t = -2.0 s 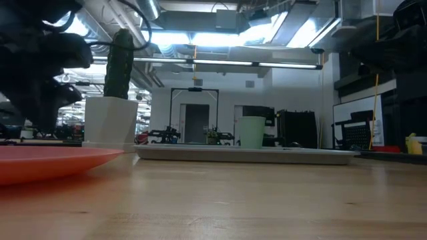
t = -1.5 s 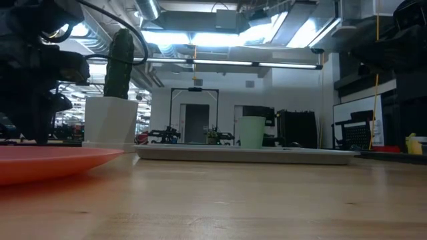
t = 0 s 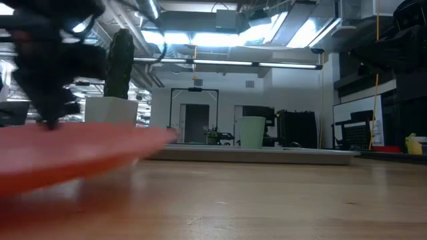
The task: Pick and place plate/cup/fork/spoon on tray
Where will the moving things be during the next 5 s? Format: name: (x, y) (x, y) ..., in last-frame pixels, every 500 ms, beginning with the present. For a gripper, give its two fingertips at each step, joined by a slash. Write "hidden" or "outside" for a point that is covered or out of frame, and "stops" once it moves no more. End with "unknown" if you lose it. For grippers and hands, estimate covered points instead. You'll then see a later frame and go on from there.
pink plate: (59, 155) (199, 117) (212, 111) (205, 129) (199, 147) stops
left gripper: (50, 129)/(54, 128) (151, 81)/(154, 79) (163, 91)/(166, 89) (163, 101)/(167, 98) (163, 111)/(169, 108) (166, 94)/(170, 85) (140, 85)/(153, 69) (103, 95)/(129, 77) (113, 89)/(137, 72) (113, 91)/(137, 75) (108, 96)/(132, 79)

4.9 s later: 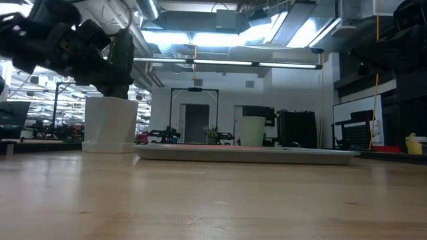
left gripper: (109, 97)/(133, 81) (104, 91)/(126, 69) (100, 88)/(124, 64) (96, 85)/(122, 60) (95, 83)/(121, 57) (94, 84)/(120, 57) (93, 87)/(117, 61) (92, 89)/(116, 63) (89, 98)/(115, 76) stops
right gripper: (350, 52)/(360, 73) (348, 41)/(365, 65) (347, 42)/(366, 67) (346, 44)/(368, 70) (347, 43)/(368, 68) (349, 47)/(365, 71) (362, 46)/(360, 71) stops

